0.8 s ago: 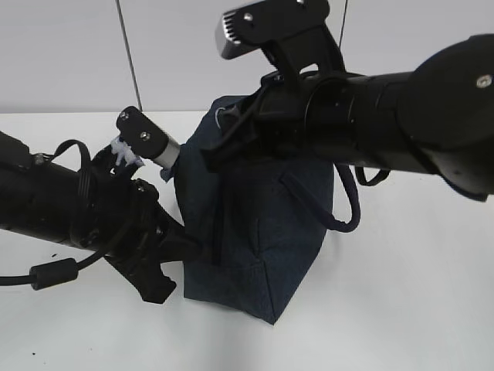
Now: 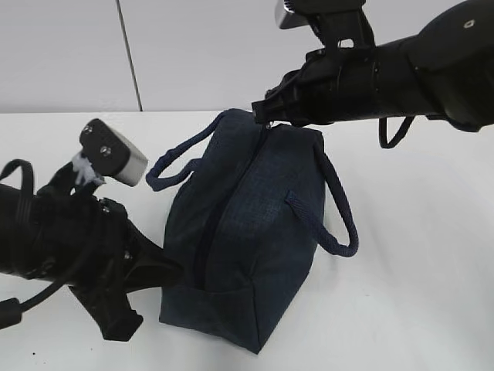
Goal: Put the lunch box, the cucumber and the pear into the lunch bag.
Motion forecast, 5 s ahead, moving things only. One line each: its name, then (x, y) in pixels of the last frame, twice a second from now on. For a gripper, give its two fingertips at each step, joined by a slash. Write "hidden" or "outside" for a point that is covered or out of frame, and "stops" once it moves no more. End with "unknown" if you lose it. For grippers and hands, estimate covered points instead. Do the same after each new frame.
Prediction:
dark blue lunch bag: (243, 230) (237, 241) (237, 241) (237, 241) (237, 241) (235, 239) (232, 234) (216, 238) (210, 239) stops
robot's left gripper: (180, 273)/(180, 273) (164, 229)/(180, 251) (165, 211)/(184, 226) (163, 142)/(183, 155) (214, 137)/(234, 144) (227, 160)/(229, 161) (222, 148)/(223, 148) (198, 147)/(198, 147) (161, 116)/(187, 127) (26, 146)/(60, 153) outside
robot's right gripper: (276, 103)/(277, 103) (269, 112)/(269, 112) (268, 113)/(269, 112) (267, 115)/(268, 115) (266, 115)/(267, 115) (265, 116)/(265, 116) (264, 106)/(265, 106) (293, 153)/(293, 153) (263, 109)/(293, 112) (330, 131)/(363, 124) (482, 260)/outside

